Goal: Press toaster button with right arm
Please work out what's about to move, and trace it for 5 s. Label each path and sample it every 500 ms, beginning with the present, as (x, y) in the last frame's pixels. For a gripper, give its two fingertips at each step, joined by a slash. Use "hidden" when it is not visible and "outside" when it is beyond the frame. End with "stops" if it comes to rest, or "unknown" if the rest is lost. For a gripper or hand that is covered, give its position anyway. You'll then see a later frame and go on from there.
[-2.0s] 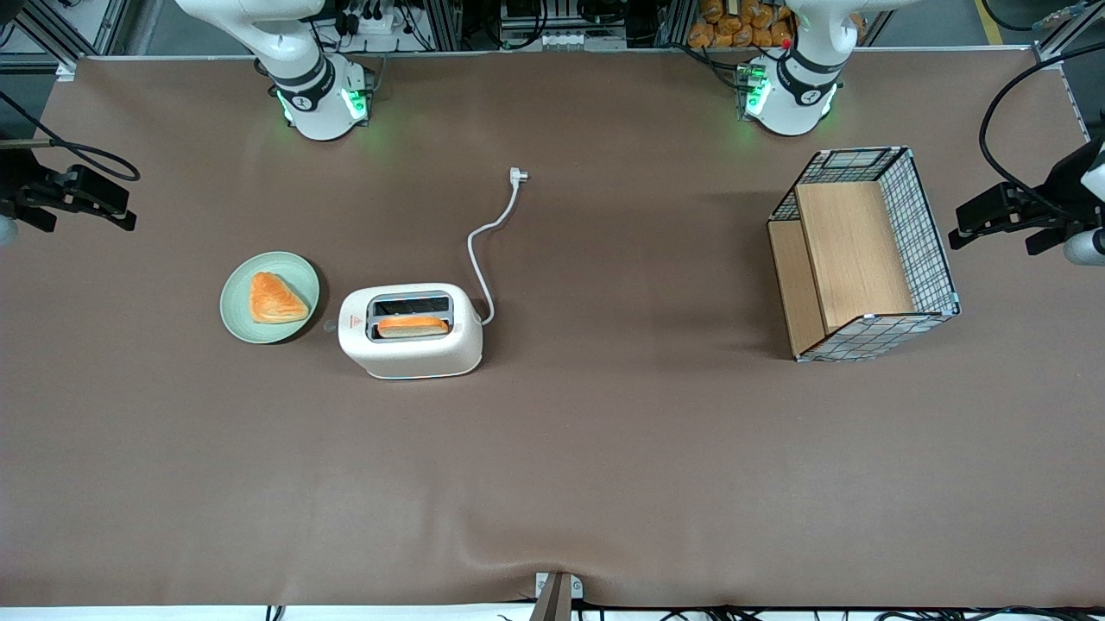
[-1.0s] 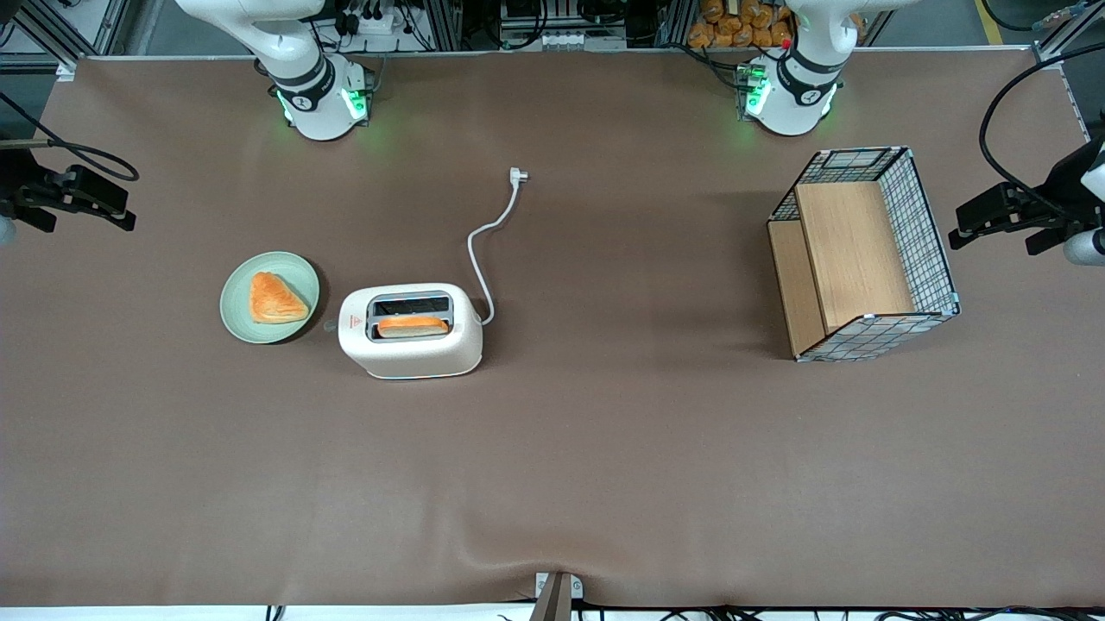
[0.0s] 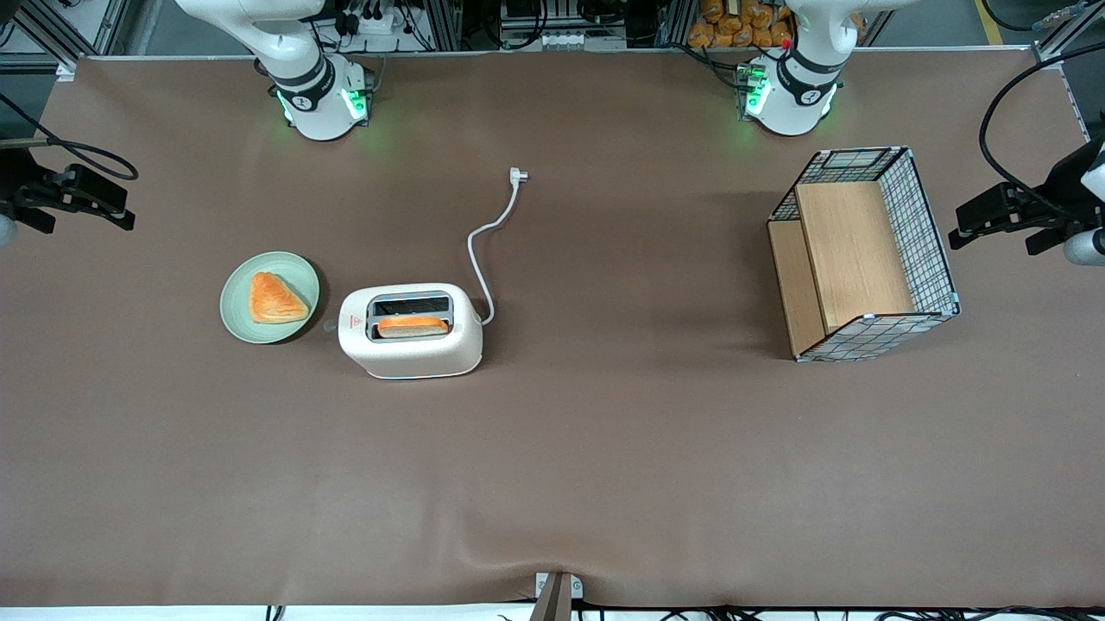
gripper: (58, 227)/(131, 224) (65, 230)/(137, 226) (91, 238)/(146, 235) (159, 252)/(160, 251) (221, 271)/(221, 271) (258, 288)/(258, 288) (297, 308)/(297, 308) (317, 317)/(317, 317) (321, 319)/(322, 319) (326, 326)/(326, 326) (327, 326)/(327, 326)

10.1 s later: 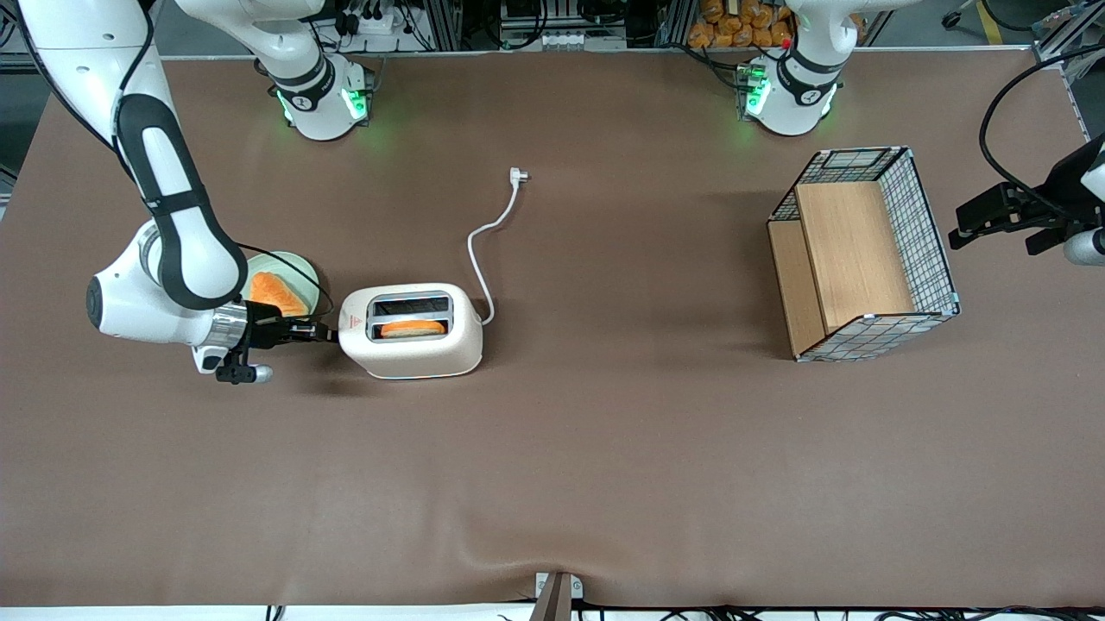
gripper: (341, 336)/(341, 336) (341, 336)/(341, 336) (341, 337)/(341, 337) (335, 345)/(335, 345) (308, 353)/(322, 351) (261, 363)/(296, 352) (207, 368)/(249, 351) (137, 340)/(191, 327) (65, 265)/(134, 257) (50, 221)/(123, 217) (50, 221)/(124, 218)

